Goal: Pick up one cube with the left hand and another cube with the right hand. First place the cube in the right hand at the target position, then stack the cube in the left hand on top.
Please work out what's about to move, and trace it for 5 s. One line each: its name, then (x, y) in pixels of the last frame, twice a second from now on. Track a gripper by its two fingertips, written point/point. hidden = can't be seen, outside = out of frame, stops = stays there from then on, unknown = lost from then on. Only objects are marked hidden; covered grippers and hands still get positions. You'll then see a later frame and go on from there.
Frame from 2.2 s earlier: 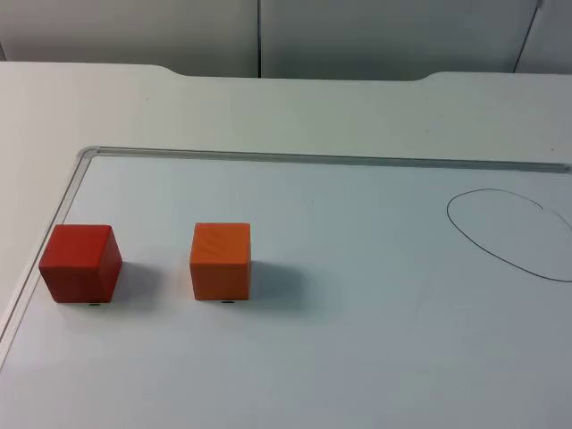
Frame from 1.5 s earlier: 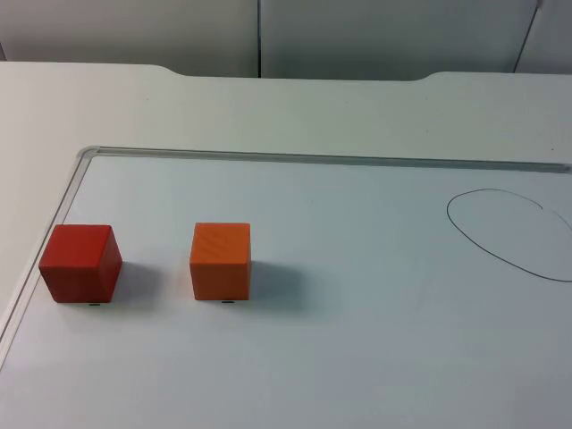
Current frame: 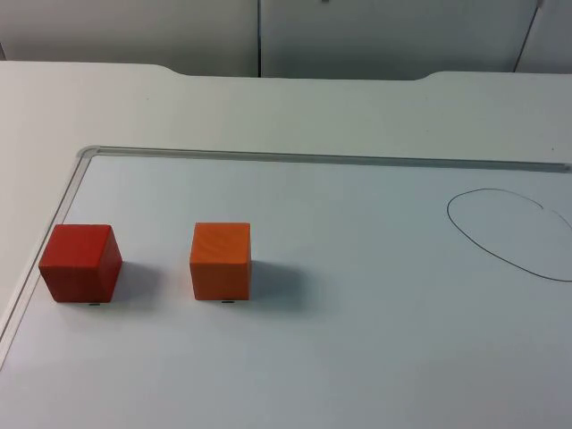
orange cube: (221, 261) (221, 261) (221, 261) (221, 261) (213, 249) (197, 94) hidden hidden hidden hidden hidden
left gripper: outside outside outside outside outside outside outside outside outside (0, 208)/(111, 213) (23, 225)/(134, 225)
right gripper: outside (227, 236)/(244, 196) (231, 280)/(245, 233) (232, 306)/(243, 252) (226, 283)/(231, 239) (208, 133)/(216, 92) outside outside outside outside outside

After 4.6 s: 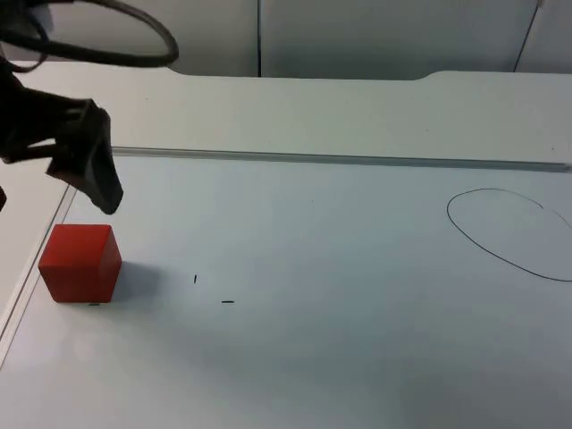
red cube: (80, 264) (80, 264) (80, 264) (80, 264) (80, 264) (78, 263) (69, 218) (31, 109) (2, 45) stops
left gripper: (0, 208)/(111, 213) (29, 230)/(140, 228) (24, 237)/(136, 238) (20, 245)/(132, 249) (22, 259)/(129, 262) (31, 260)/(117, 265) (25, 217)/(103, 223) (7, 102)/(49, 105) (0, 32)/(2, 32) stops

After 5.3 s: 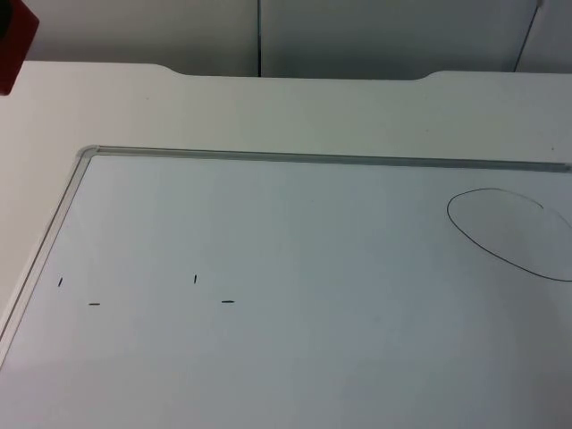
orange cube: hidden (549, 174) (519, 215) (521, 215) stops
red cube: (4, 46) (5, 45) (5, 45) (5, 45) (5, 45) (7, 42) (15, 30) hidden (463, 31) (492, 58) (513, 107)
left gripper: (0, 36)/(4, 37) (0, 36)/(6, 38) (0, 36)/(6, 38) (0, 36)/(6, 38) (0, 36)/(6, 38) (0, 33)/(9, 35) (0, 20)/(21, 22) outside (422, 11)/(499, 32) (456, 47)/(524, 66) (477, 94)/(546, 118)
right gripper: outside (531, 195)/(570, 173) (500, 234)/(544, 212) (494, 232)/(552, 204) (488, 229)/(559, 196) (484, 227)/(565, 190) outside outside outside outside outside

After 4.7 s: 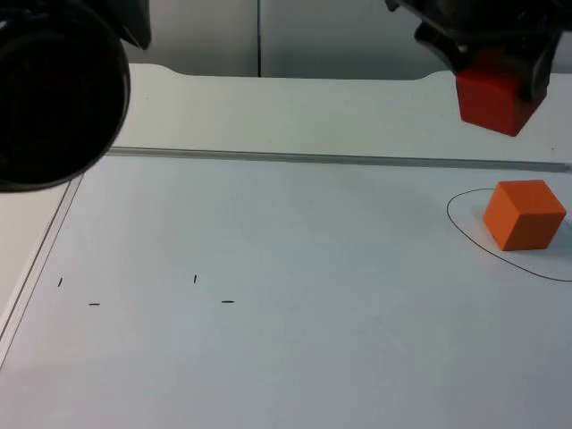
red cube: (501, 91) (521, 118) (527, 173) (531, 178) (564, 146) hidden (542, 137) (514, 87) (505, 63) (532, 88) (549, 112)
left gripper: (466, 79)/(534, 101) (485, 104)/(554, 129) (495, 161)/(559, 183) (500, 165)/(560, 186) (547, 139)/(570, 160) (569, 125)/(570, 149) (524, 127)/(570, 150) (485, 81)/(545, 99) (475, 56)/(537, 75) (504, 78)/(558, 101) (527, 98)/(570, 126)

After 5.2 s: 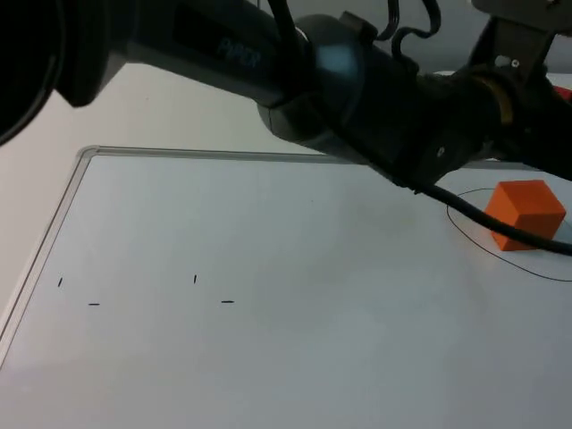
red cube: (547, 114) (545, 133) (543, 152) (542, 171) (543, 168) (540, 181) stops
left gripper: (527, 99)/(570, 128) (525, 119)/(569, 149) (523, 139)/(567, 170) (520, 159)/(564, 191) (522, 156)/(565, 188) (517, 169)/(560, 197) (509, 162)/(570, 200) (509, 79)/(570, 115) outside outside outside

